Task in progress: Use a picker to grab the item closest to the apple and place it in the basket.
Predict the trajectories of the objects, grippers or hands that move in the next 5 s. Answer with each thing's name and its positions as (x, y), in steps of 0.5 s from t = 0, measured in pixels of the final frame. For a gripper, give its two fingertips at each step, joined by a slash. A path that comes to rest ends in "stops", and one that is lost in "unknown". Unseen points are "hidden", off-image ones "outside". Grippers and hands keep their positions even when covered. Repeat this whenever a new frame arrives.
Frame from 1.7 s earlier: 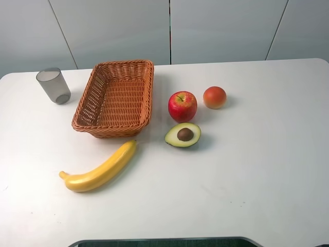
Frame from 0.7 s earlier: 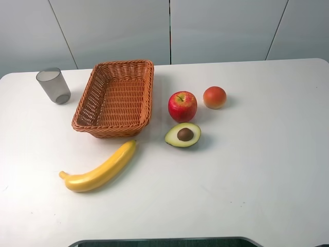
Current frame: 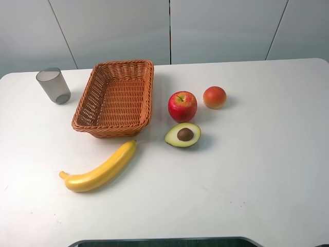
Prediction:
black robot gripper: outside outside (270, 121)/(264, 111) (222, 142)/(216, 134) (205, 147)/(206, 132) (190, 152)/(198, 129) (183, 154)/(194, 127) (183, 154)/(194, 127) (182, 154)/(193, 127) (181, 154)/(191, 127) (182, 150)/(190, 128)

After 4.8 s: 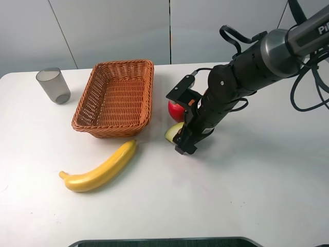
halved avocado: (182, 134) (184, 132) (184, 132) (191, 125) (177, 104) (128, 85) (100, 80) (105, 90) (116, 107) stops
black robot gripper: (181, 153)/(191, 127) (183, 145)/(189, 129) (184, 145)/(189, 129) (190, 139)/(196, 122) (176, 121)/(183, 103) (123, 103)/(135, 86) (99, 96)/(108, 80) (105, 106)/(113, 89) (105, 117)/(122, 95) (120, 106)/(144, 85) (135, 96)/(166, 76)

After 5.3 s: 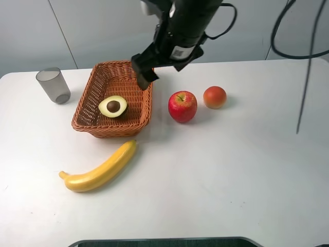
black robot gripper: (143, 90)/(178, 71) (217, 91)/(259, 82) (269, 89)/(313, 88) outside outside outside outside outside outside outside outside

